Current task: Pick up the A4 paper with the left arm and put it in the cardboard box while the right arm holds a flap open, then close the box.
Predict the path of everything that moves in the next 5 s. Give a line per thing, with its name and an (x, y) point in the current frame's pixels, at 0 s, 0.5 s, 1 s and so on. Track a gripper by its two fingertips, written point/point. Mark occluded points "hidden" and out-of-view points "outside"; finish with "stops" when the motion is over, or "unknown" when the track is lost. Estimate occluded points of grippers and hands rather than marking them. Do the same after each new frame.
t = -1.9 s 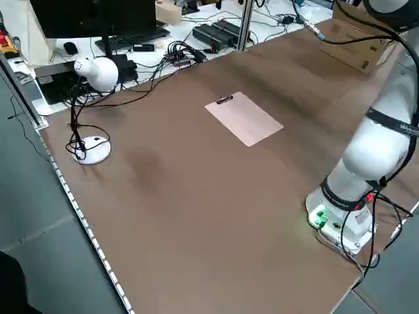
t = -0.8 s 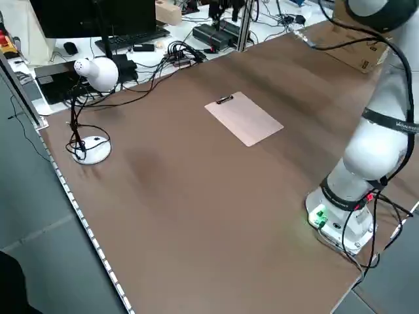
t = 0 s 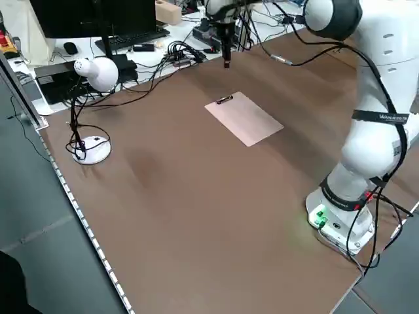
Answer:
pale pink A4 paper with black clip: (244, 119) (244, 119) (244, 119) (244, 119) (244, 119) (244, 119) (243, 119) (240, 115) (234, 104) (235, 87) (241, 66)
brown cardboard box: (367, 34) (374, 29) (378, 26) (378, 25) (379, 24) (377, 25) (374, 26) (365, 32) (348, 43) (336, 51) (327, 57)
left gripper: (226, 64)/(227, 68) (221, 77)/(230, 84) (220, 85)/(231, 94) (220, 90)/(230, 98) (221, 95)/(230, 103) (221, 97)/(228, 103) (222, 98)/(226, 103) (221, 93)/(223, 97) (216, 79)/(219, 83) (218, 61)/(221, 64) (223, 40)/(226, 43)

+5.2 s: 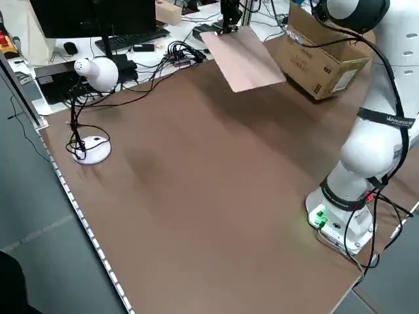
pale pink A4 paper with black clip: (243, 58) (251, 50) (270, 40) (288, 30) (303, 25) (316, 22) (328, 20) (334, 23) (332, 29) (327, 31) (323, 34)
brown cardboard box: (323, 59) (319, 65) (315, 67) (311, 69) stops
left gripper: (225, 31)/(228, 34) (232, 23)/(235, 26) (245, 14)/(248, 16) (258, 4)/(260, 7) outside outside outside outside (311, 1)/(313, 3) (308, 2)/(311, 5) (306, 4)/(309, 6)
right gripper: (319, 20)/(323, 21) (316, 26)/(319, 27) (315, 27)/(319, 29) (314, 28)/(318, 30) outside outside outside outside outside outside outside

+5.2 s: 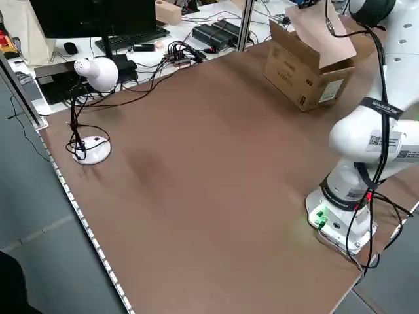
pale pink A4 paper with black clip: (321, 35) (321, 36) (320, 39) (318, 46) (315, 53) (313, 61) hidden hidden hidden hidden hidden
left gripper: (305, 5)/(308, 7) (305, 6)/(308, 8) (305, 10)/(308, 12) (304, 18)/(306, 20) (302, 26)/(305, 29) (300, 35)/(303, 38) (293, 32)/(301, 39) (284, 28)/(293, 38) (271, 30)/(278, 37) (259, 32)/(262, 36) (270, 32)/(273, 35)

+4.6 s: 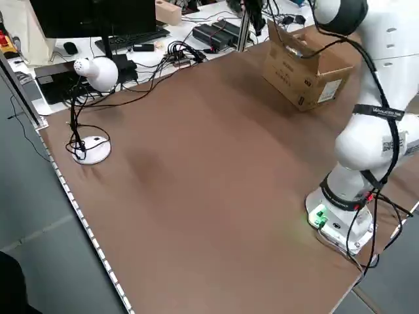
left gripper: (257, 33)/(259, 36) (274, 32)/(276, 35) (285, 33)/(288, 36) (288, 38)/(291, 41) (289, 40)/(292, 43) (289, 40)/(292, 43) (277, 37)/(281, 39) (266, 34)/(269, 35) (255, 30)/(258, 30) (244, 23)/(247, 23) (233, 15)/(236, 16)
right gripper: outside outside outside outside outside (331, 35)/(335, 37) (323, 39)/(326, 41) (316, 43)/(318, 45) (311, 45)/(313, 47) stops

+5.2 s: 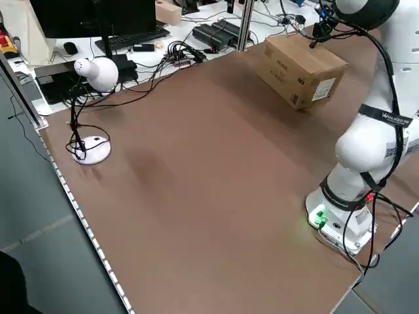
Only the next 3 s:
left gripper: (228, 12)/(232, 13) (232, 8)/(235, 8) (232, 6)/(239, 5) (229, 10)/(244, 5) stops

